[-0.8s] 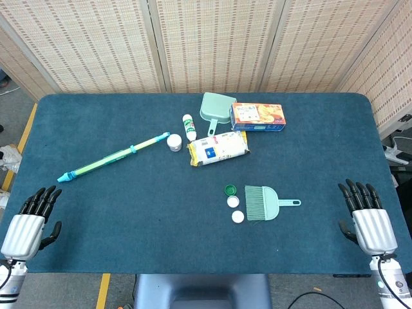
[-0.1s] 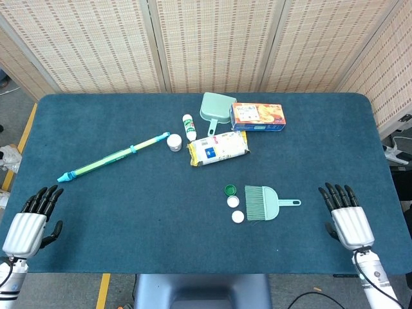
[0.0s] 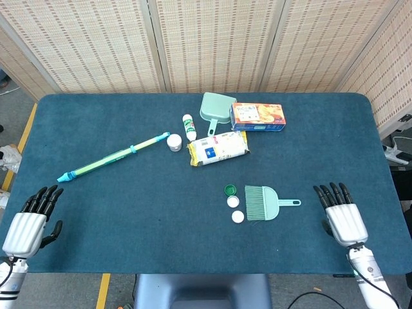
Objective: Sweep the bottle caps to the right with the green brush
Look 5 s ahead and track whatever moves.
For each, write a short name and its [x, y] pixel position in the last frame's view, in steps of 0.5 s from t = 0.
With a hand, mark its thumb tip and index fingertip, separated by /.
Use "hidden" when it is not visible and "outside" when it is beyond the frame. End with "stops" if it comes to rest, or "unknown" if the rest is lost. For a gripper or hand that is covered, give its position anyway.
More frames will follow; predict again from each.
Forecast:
green hand brush: [267, 203] [267, 203] [267, 203] [266, 204] [265, 204] [263, 203] [263, 201] [245, 202] [232, 202] [234, 201] [248, 197]
right robot hand: [324, 223]/[314, 187] [304, 213]/[296, 189] [287, 205]/[281, 191] [286, 206]/[280, 192] [285, 206]/[278, 193] [283, 206]/[277, 194] [284, 203]/[277, 190] [268, 202]/[265, 191] [255, 201]/[255, 191] [253, 199]/[254, 190] [267, 194]/[268, 186]

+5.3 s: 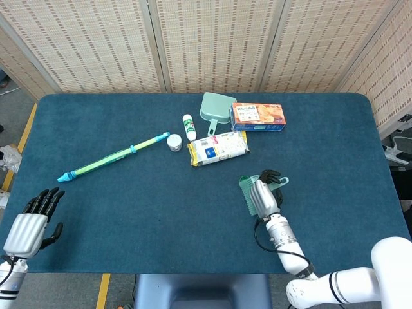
green hand brush: [260, 192] [292, 185] [286, 182] [263, 179] [266, 174] [286, 172] [313, 170] [308, 182] [308, 195] [320, 188] [290, 195]
green bottle cap: [245, 182] [254, 174] hidden hidden hidden hidden hidden hidden [302, 165] stops
white bottle cap: hidden hidden hidden hidden [279, 182] hidden hidden hidden [308, 178] stops
left robot hand: [61, 224]/[64, 191] [64, 225]/[68, 192] [66, 225]/[70, 193] [66, 224]/[70, 193] [64, 223]/[67, 191] [64, 222]/[68, 191] [67, 223]/[71, 192] [69, 224]/[73, 193] stops
right robot hand: [278, 191]/[280, 182] [310, 185]/[313, 176] [306, 181]/[310, 174] [283, 178]/[287, 171] [283, 174]/[286, 166] [303, 172]/[307, 165] [333, 171]/[338, 164] [331, 182]/[335, 174] [331, 193]/[333, 184] [341, 188]/[342, 178] [309, 197]/[302, 183]

